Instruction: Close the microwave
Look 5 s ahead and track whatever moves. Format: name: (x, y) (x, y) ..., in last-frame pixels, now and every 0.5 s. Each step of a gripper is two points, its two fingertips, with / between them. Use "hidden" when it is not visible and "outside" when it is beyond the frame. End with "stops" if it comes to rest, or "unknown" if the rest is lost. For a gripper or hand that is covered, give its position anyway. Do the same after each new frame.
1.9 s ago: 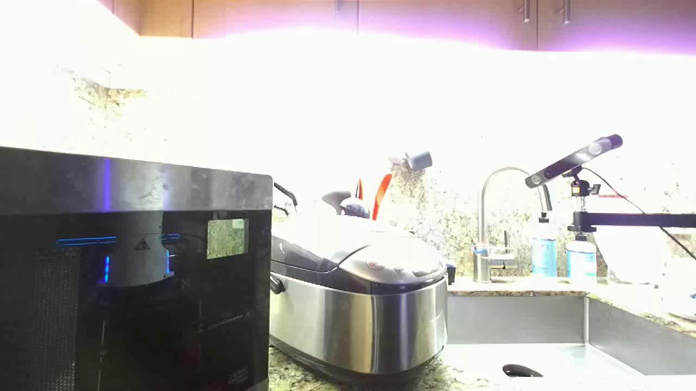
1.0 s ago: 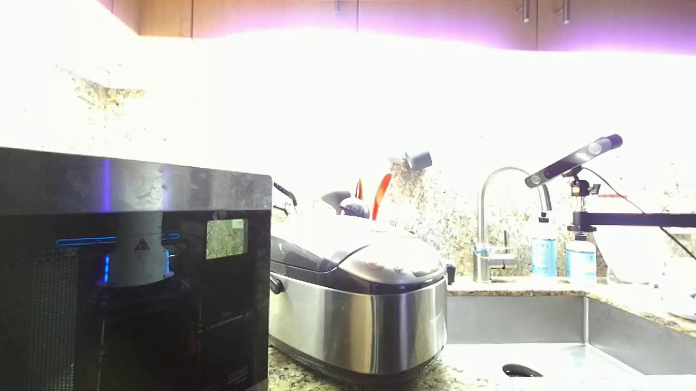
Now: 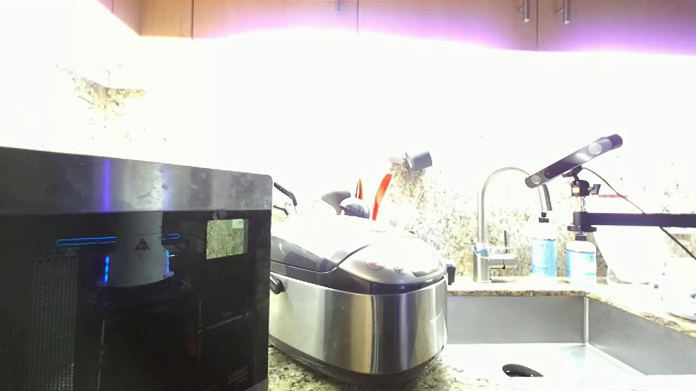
black microwave door: (130, 276) (130, 276) (130, 276) (130, 276) (130, 276) (130, 276) (130, 276) (130, 276) (129, 276) (122, 276) (110, 277)
gripper: outside outside (571, 36)/(571, 35) (436, 111)/(436, 110) (398, 148)/(397, 148) (398, 149)/(398, 149) (375, 177)/(375, 177) (323, 200)/(322, 200) (256, 195)/(255, 195) (245, 203)/(244, 203) (232, 186)/(231, 186)

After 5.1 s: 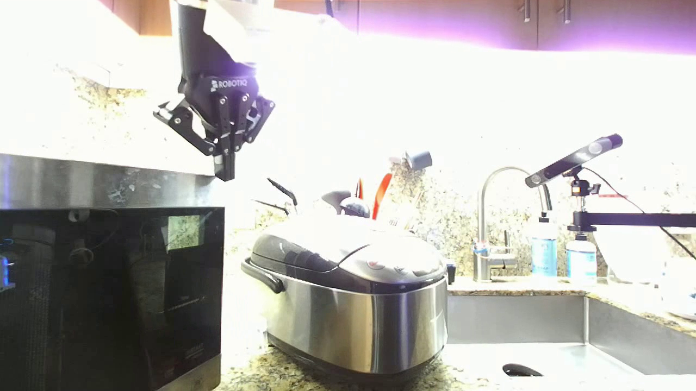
black microwave door: (109, 277) (105, 277) (107, 277) (107, 277) (108, 277) (107, 277) (104, 278) (99, 279) (89, 279) (78, 279) (65, 279)
gripper: (225, 182)/(225, 183) (183, 173)/(182, 173) (147, 116)/(146, 116) (247, 162)/(246, 162) (245, 164)/(244, 165) (245, 188)/(244, 188) (191, 206)/(190, 206) (157, 215)/(156, 215) (106, 188)/(105, 188) (89, 217)/(88, 218) (40, 169)/(39, 169)

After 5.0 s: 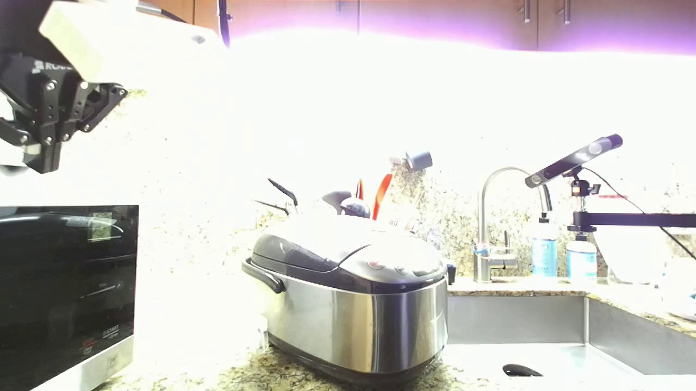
gripper: (40, 169)/(39, 169) outside outside outside outside (36, 132)/(35, 132) (120, 189)/(119, 190) (117, 203)/(117, 203) (78, 202)/(77, 202) (56, 200)/(55, 201) (36, 198)/(36, 199)

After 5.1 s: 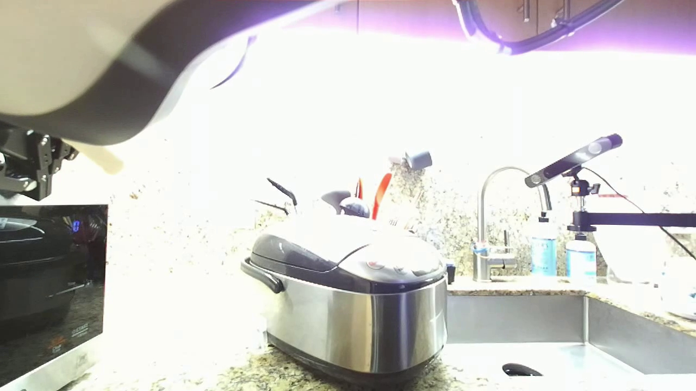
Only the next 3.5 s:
gripper: (35, 198)/(34, 199) (34, 185)/(33, 185) (41, 89)/(40, 89) (81, 98)/(80, 98) (64, 92)/(60, 94) stops

